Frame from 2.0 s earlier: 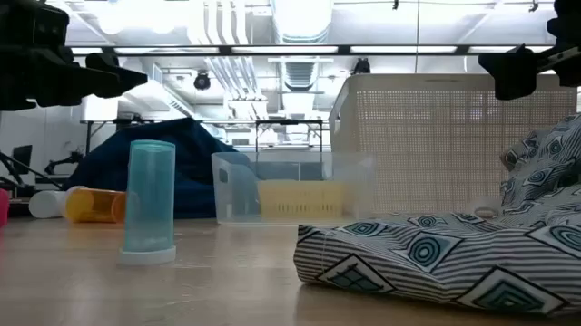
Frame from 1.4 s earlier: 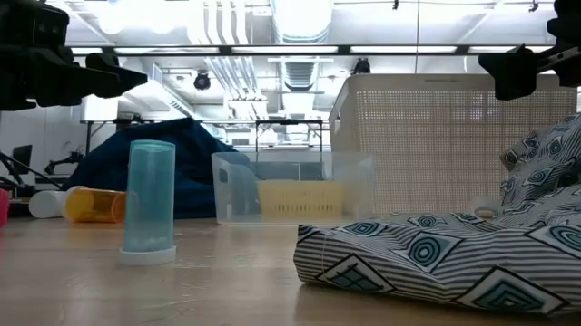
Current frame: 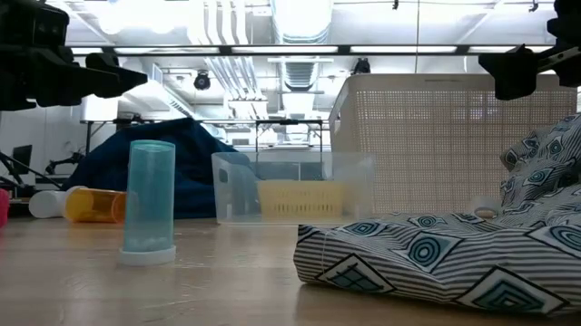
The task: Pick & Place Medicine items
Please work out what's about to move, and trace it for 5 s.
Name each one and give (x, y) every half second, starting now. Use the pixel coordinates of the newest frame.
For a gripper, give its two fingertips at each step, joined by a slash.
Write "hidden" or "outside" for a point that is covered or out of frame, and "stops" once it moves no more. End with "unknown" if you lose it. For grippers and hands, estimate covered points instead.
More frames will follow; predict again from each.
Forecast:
robot's left gripper: (147, 79)/(117, 82) (147, 79)/(117, 82) (147, 79)/(117, 82) (147, 79)/(117, 82) (147, 79)/(117, 82) (147, 79)/(117, 82) (147, 79)/(117, 82) (147, 78)/(118, 83) (144, 50)/(112, 42) (154, 31)/(126, 5) (168, 22)/outside
robot's right gripper: (549, 30)/(484, 59) (549, 30)/(484, 59) outside/(493, 40) outside/(493, 31) outside/(494, 21) outside/(494, 20) outside/(490, 0) stops

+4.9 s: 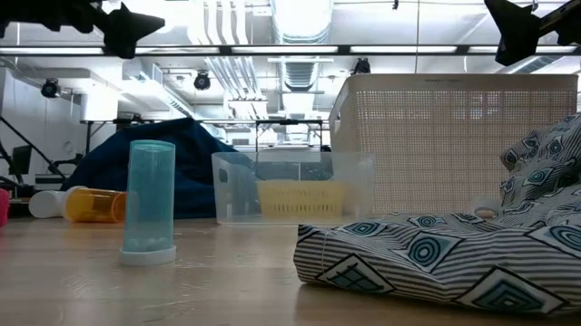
robot's left gripper: (167, 22)/outside (151, 45)/(130, 0) (93, 60)/outside (55, 113)/(53, 63) (64, 103)/(50, 54) (41, 110)/(24, 63) (13, 116)/(9, 77) outside outside outside outside

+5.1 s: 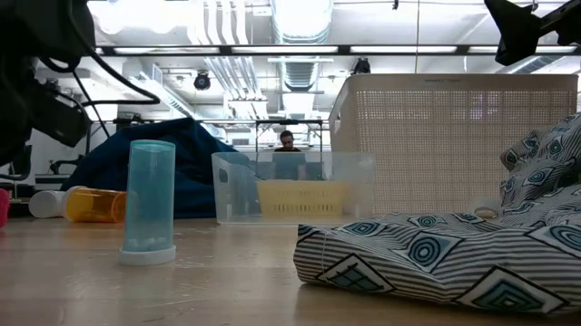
red bottle: (2, 207) (2, 207) (2, 207) (2, 207) (4, 204) (22, 161) (67, 121) (144, 101) (221, 81) (243, 72) (263, 79)
robot's left gripper: outside outside outside outside outside (33, 173)/(26, 166) (114, 126)/(107, 115) (189, 99)/(187, 88) (239, 79)/(241, 71) (255, 72)/(258, 66) (273, 72)/(276, 68)

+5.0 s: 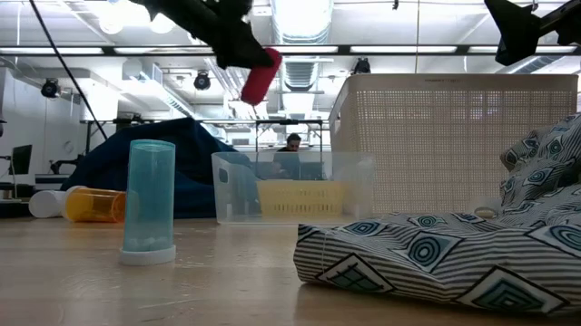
red bottle: (261, 77) (279, 105) (285, 129) (289, 151) (290, 167) (294, 177) (295, 180) hidden hidden hidden hidden
robot's left gripper: (271, 69)/(274, 65) (291, 100)/(293, 98) (299, 121)/(300, 119) (303, 146)/(303, 145) (303, 163)/(304, 163) (301, 182)/(301, 182) (303, 182)/(303, 182) (302, 182)/(303, 182) (302, 182)/(303, 182) (301, 147)/(306, 142) (272, 111)/(279, 99)

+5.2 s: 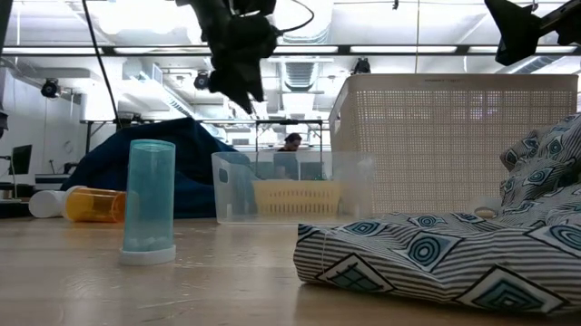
robot's left gripper: (251, 114)/(261, 103) (221, 112)/(237, 105) (176, 96)/(202, 86) (73, 62)/(110, 45) outside outside outside outside outside outside outside

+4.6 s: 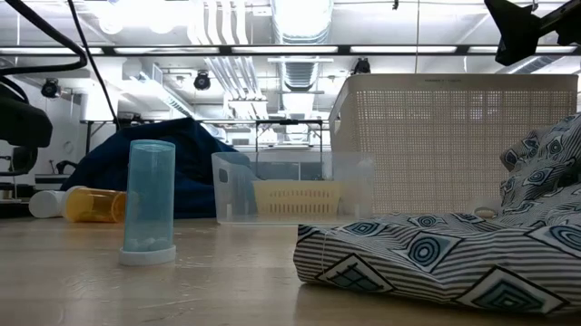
green bottle: hidden hidden (5, 157) (79, 143) (165, 117) (222, 88) (237, 90) (251, 91) (266, 93) (282, 113) (292, 134)
robot's left gripper: outside outside outside (72, 159)/(99, 144) (182, 133)/(196, 119) (234, 100)/(245, 85) (265, 67)/(273, 54) (264, 66)/(271, 57) (272, 100)/(279, 94) (296, 115)/(302, 109) (298, 138)/(304, 134)

